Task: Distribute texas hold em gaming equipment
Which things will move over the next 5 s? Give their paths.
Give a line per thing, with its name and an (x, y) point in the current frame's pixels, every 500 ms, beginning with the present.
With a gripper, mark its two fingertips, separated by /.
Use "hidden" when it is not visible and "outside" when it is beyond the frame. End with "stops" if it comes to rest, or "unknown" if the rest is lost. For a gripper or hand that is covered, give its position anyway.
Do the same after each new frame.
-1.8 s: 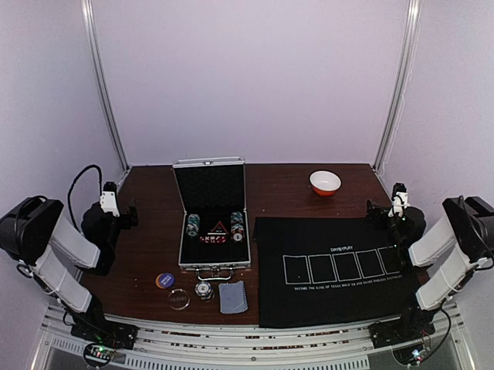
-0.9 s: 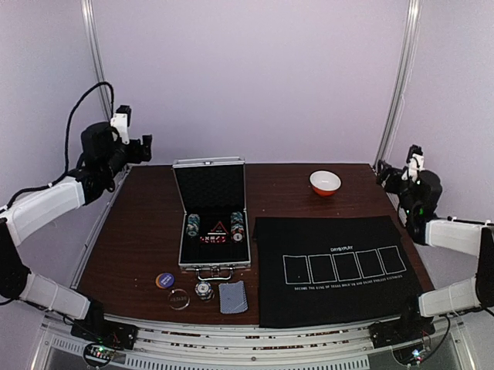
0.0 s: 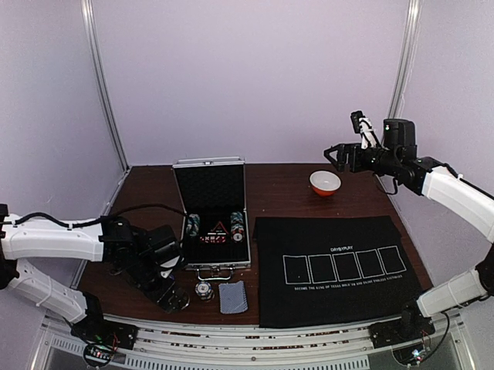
clear dealer button: (178, 299) (178, 299) (178, 299) (178, 299) (178, 299) (178, 298) hidden (217, 193) (220, 192) (266, 186) (296, 194)
left gripper: (170, 310)/(186, 297) (174, 316)/(188, 301) (174, 315)/(188, 300) (173, 313)/(187, 299) (174, 310)/(187, 298) (175, 308)/(188, 295) (169, 258)/(183, 246) (205, 217)/(215, 197) (219, 204)/(227, 183) (214, 219)/(229, 199) (205, 225)/(222, 205)
right gripper: (324, 153)/(337, 168) (324, 158)/(337, 173) (322, 161)/(336, 176) (321, 164)/(334, 179) (320, 167)/(334, 182) (318, 165)/(332, 180) (296, 153)/(310, 167) (242, 166)/(251, 181) (221, 180)/(225, 189) (264, 177)/(268, 183) (297, 182)/(303, 187)

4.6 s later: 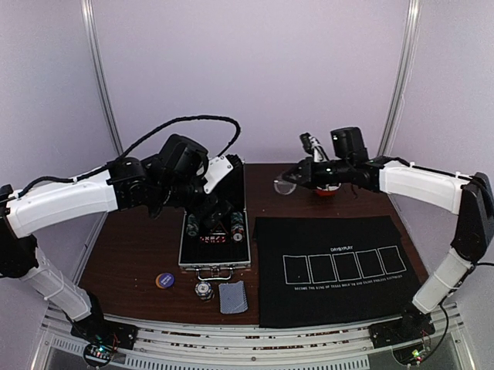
clear dealer button: (284, 184) (302, 199) (319, 213) (333, 225) stops
left gripper: (211, 226)/(229, 206) (203, 224)/(219, 205) (195, 223)/(208, 204) (186, 225)/(198, 207) (178, 248)/(190, 233) (170, 272)/(182, 259) (165, 289)/(176, 278) (166, 288)/(175, 279) (166, 285)/(176, 278) (168, 277)/(177, 270) (171, 285)/(181, 275)
right gripper: (283, 175)/(286, 180) (303, 184)/(310, 189) (323, 193)/(334, 198) (341, 200)/(354, 204) (341, 196)/(351, 200) (342, 191)/(349, 196) (342, 188)/(347, 194) (341, 189)/(347, 195) (341, 189)/(347, 195) (341, 186)/(347, 192) (339, 185)/(345, 191)

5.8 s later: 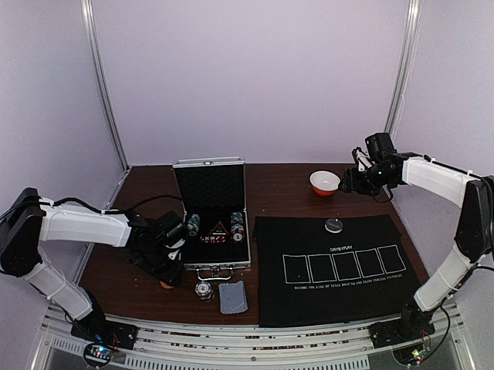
purple small blind button: hidden hidden hidden hidden hidden hidden hidden (209, 204) (211, 203) (214, 201) (293, 185)
left gripper: (171, 285)/(181, 276) (172, 285)/(181, 276) (173, 284)/(182, 275) (175, 282)/(184, 273) (173, 283)/(182, 274) (171, 277)/(180, 269) (170, 252)/(179, 243) (192, 224)/(200, 209) (207, 213)/(214, 195) (210, 211)/(217, 193) (200, 229)/(218, 206)
right gripper: (339, 185)/(345, 192) (338, 185)/(345, 192) (337, 186)/(344, 192) (336, 186)/(343, 192) (335, 187)/(342, 193) (334, 186)/(342, 192) (316, 181)/(326, 187) (259, 185)/(267, 191) (224, 190)/(230, 197) (216, 194)/(220, 199) (294, 180)/(297, 185)

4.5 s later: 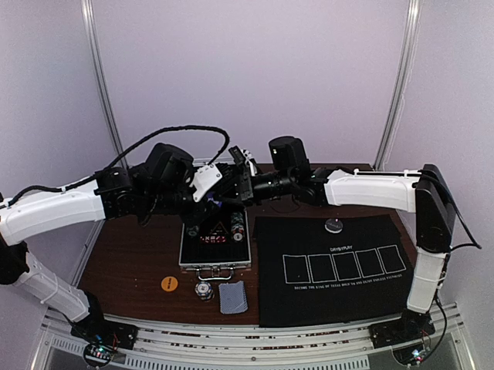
purple small blind button: (214, 200) (300, 183) (349, 213) (381, 247) (358, 281) (361, 300) stops
left gripper: (211, 210)/(217, 193) (199, 230)/(218, 208) (176, 223)/(190, 202) (155, 215)/(164, 195) (155, 213)/(164, 191) (156, 211)/(164, 189) (156, 211)/(165, 189) (157, 211)/(165, 189) (160, 232)/(169, 212) (166, 276)/(176, 262) (169, 295)/(179, 284)
right gripper: (215, 194)/(219, 200) (301, 179)/(305, 183) (350, 208)/(354, 212) (382, 241)/(386, 245) (358, 274)/(363, 278) (359, 291)/(366, 293) (358, 284)/(374, 285) (356, 277)/(381, 278) (309, 245)/(330, 248) (296, 230)/(309, 246) (292, 224)/(302, 245)

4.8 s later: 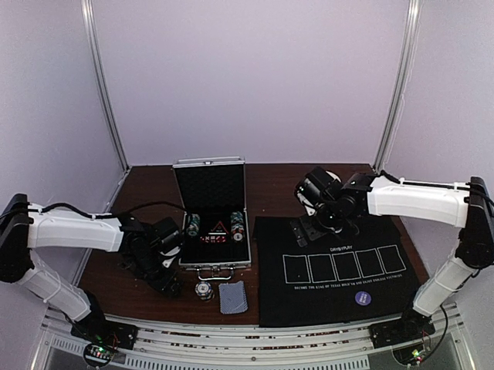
left gripper: (170, 296)/(180, 284) (168, 293)/(178, 283) (167, 290)/(177, 281) (166, 288)/(175, 281) (164, 286)/(174, 278) (163, 282)/(173, 277) (166, 289)/(178, 281) stops

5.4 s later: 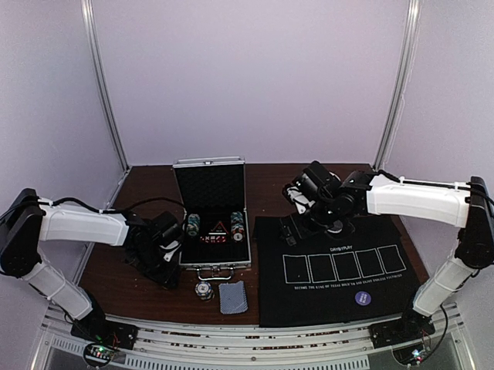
left gripper: (166, 289)/(177, 281) (167, 289)/(178, 282) (167, 288)/(176, 282) (167, 288)/(176, 282) (170, 288)/(178, 282) (171, 289)/(180, 283) (173, 290)/(182, 284) (177, 291)/(185, 285) (178, 293)/(186, 286) stops
right gripper: (281, 221)/(291, 245) (279, 222)/(289, 246) (279, 223)/(289, 247) (279, 223)/(289, 247) (279, 223)/(289, 247) (279, 223)/(289, 247) (279, 224)/(289, 248) (283, 232)/(294, 256) (288, 239)/(299, 262) (292, 244)/(303, 266) (292, 245)/(303, 267)

